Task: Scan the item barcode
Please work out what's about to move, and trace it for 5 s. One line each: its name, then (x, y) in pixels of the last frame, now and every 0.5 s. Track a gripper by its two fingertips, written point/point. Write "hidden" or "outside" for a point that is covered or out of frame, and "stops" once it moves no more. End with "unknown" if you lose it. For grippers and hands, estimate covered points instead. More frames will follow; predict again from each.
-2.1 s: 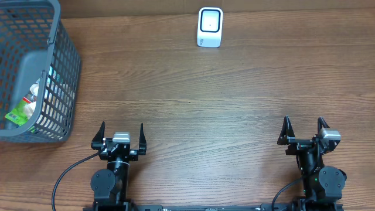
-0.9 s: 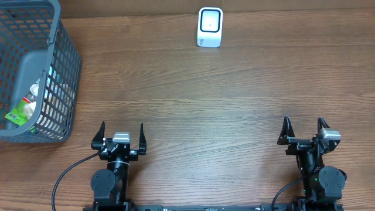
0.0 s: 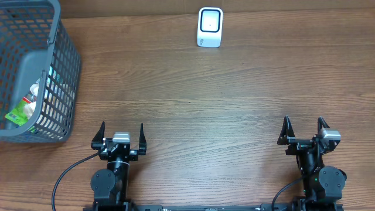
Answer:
robot's left gripper: (103, 124)/(136, 125) (103, 124)/(136, 125) (103, 124)/(136, 125) (103, 123)/(135, 124) (101, 123)/(134, 123) (88, 120)/(125, 118) (77, 92)/(117, 90) (88, 71)/(126, 67) (83, 59)/(118, 51) outside/(4, 60) (8, 92)/(28, 78)
robot's right gripper: (286, 117)/(318, 118) (286, 117)/(318, 118) (286, 117)/(318, 118) (286, 117)/(317, 118) (284, 118)/(315, 117) (287, 118)/(321, 114) (297, 103)/(334, 102) (292, 81)/(329, 82) (279, 83)/(310, 85) (278, 84)/(310, 86) (278, 87)/(309, 90)

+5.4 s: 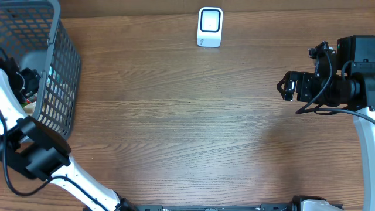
beige plastic pouch: (45, 104) (37, 98) (29, 92) (45, 102) (45, 102) (45, 102) (42, 97) (65, 68) (88, 39) (148, 82) (158, 89)
robot's left gripper: (25, 102)/(43, 90) (44, 98)/(44, 98) (21, 83)/(21, 83) outside (21, 101)/(43, 86) (47, 117)/(62, 106) (46, 106)/(47, 105) (2, 68)/(2, 67) (84, 37)/(85, 37) (156, 77)/(157, 77) (155, 91)/(156, 90)

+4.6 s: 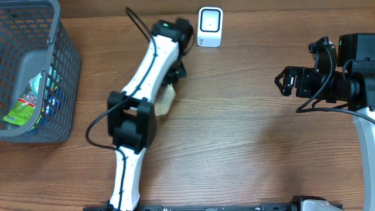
teal snack packet: (45, 83) (45, 83) (45, 83) hidden (45, 83) hidden hidden hidden (59, 78) (100, 72) (141, 66)
blue Oreo cookie pack: (48, 111) (48, 111) (48, 111) hidden (48, 111) (48, 111) (48, 111) hidden hidden hidden (43, 119)
robot's left gripper: (161, 84)/(162, 84) (152, 91)/(152, 91) (148, 83)/(166, 82) (90, 32)/(114, 21) outside/(16, 47) (7, 84)/(31, 67) (28, 81)/(50, 69) (54, 89)/(55, 88) (29, 64)/(29, 64) (16, 22)/(16, 22) (138, 37)/(138, 37)

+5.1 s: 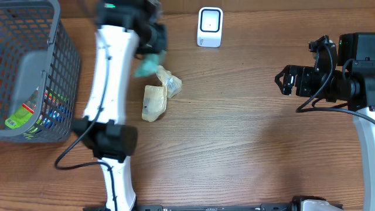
beige plastic pouch: (161, 94) (150, 89) (139, 85) (131, 81) stops
teal snack packet: (149, 64) (152, 79) (155, 93) (157, 104) stops
green candy bag: (33, 108) (33, 108) (33, 108) (33, 108) (33, 108) (33, 108) (33, 108) (33, 108) (33, 107) (35, 104) (39, 98)
robot's left gripper: (154, 47)/(154, 47) (171, 79)/(171, 79) (151, 78)/(163, 78) (98, 25)/(120, 19) outside outside (8, 112)/(32, 90) (24, 120)/(45, 99) (28, 113)/(45, 96) (37, 108)/(55, 92) (35, 79)/(59, 64)

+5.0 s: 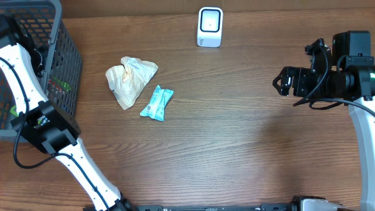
beige plastic pouch: (131, 81) (131, 81) (131, 81) (131, 81) (131, 81) (131, 81) (131, 81) (123, 79) (120, 78) stops
green candy bag: (39, 98) (39, 98) (37, 97) (35, 94) (42, 67) (48, 39) (129, 61) (152, 84) (156, 86) stops
robot's left gripper: (35, 79)/(59, 64) (30, 85)/(53, 70) (41, 96)/(56, 86) (50, 98)/(50, 98) (11, 63)/(11, 63) (26, 30)/(26, 30) (140, 54)/(140, 54) (153, 90)/(161, 90) (141, 53)/(163, 51) (16, 47)/(39, 32) outside

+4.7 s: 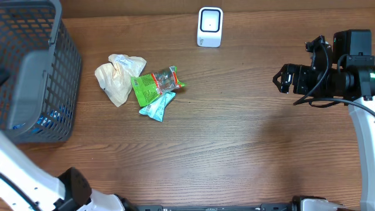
blue Oreo cookie pack: (42, 120) (42, 120) (42, 120) (42, 120) (41, 119) (26, 101) (16, 69) (79, 49) (149, 80) (163, 93) (169, 110)
robot's left gripper: outside outside/(0, 83) (27, 123)/(34, 103) (43, 132)/(46, 114) (49, 127)/(49, 126) (29, 104)/(29, 104) outside (82, 58)/(83, 58) (149, 84)/(149, 84) (168, 99)/(168, 99) (164, 106)/(168, 107)

